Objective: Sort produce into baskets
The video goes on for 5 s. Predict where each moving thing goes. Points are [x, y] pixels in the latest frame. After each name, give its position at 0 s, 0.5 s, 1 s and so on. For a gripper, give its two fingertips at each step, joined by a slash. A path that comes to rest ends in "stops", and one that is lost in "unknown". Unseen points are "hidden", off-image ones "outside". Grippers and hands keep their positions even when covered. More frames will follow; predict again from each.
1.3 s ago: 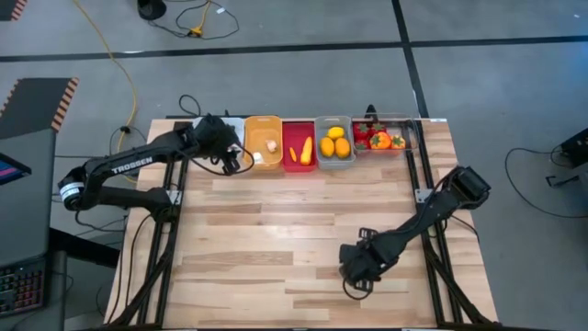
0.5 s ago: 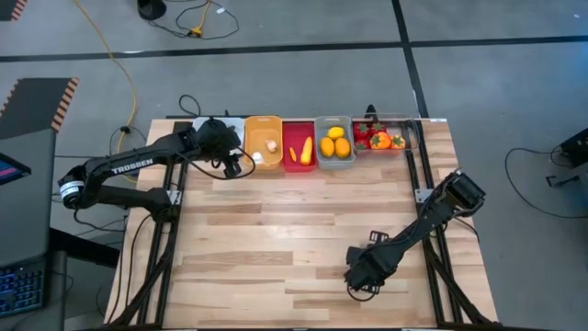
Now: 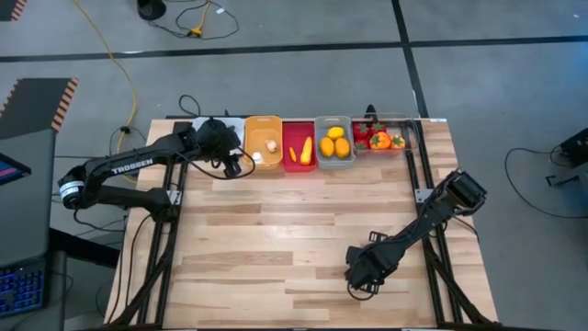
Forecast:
small green vegetable: hidden hidden hidden [273, 216] [273, 216] [275, 214] [274, 212] [271, 212] [271, 211] [270, 211] [261, 185]
robot's left gripper: [238, 146]/[242, 154] [247, 155]/[250, 165] [268, 184]/[266, 195] [270, 199]/[268, 211] [270, 204]/[268, 214] [270, 205]/[268, 213] [270, 205]/[268, 213] [270, 205]/[268, 213] [269, 207]/[269, 208] [269, 206]/[269, 207] [260, 183]/[260, 184]
robot's right gripper: [370, 266]/[371, 261] [361, 262]/[362, 259] [313, 239]/[313, 235] [273, 220]/[274, 216] [271, 218]/[272, 214] [272, 218]/[272, 214] [275, 216]/[275, 212] [269, 216]/[270, 212] [269, 215]/[270, 211] [268, 217]/[270, 208] [291, 198]/[294, 184]

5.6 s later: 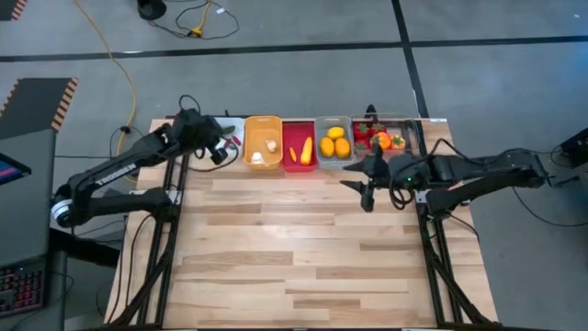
robot's left gripper: [223, 132]/[224, 133] [229, 131]/[230, 132] [233, 125]/[238, 131] [224, 139]/[225, 141] [214, 161]/[214, 161] [224, 169]/[224, 169] [226, 169]/[226, 169] [230, 177]/[230, 177] stops
robot's right gripper: [340, 181]/[343, 168] [354, 187]/[357, 176] [362, 187]/[365, 176] [366, 186]/[369, 175] [369, 177]/[369, 176] [369, 179]/[369, 177] [363, 181]/[364, 179] [365, 178]/[365, 176] [367, 177]/[367, 176] [368, 185]/[369, 184] [368, 194]/[368, 193]

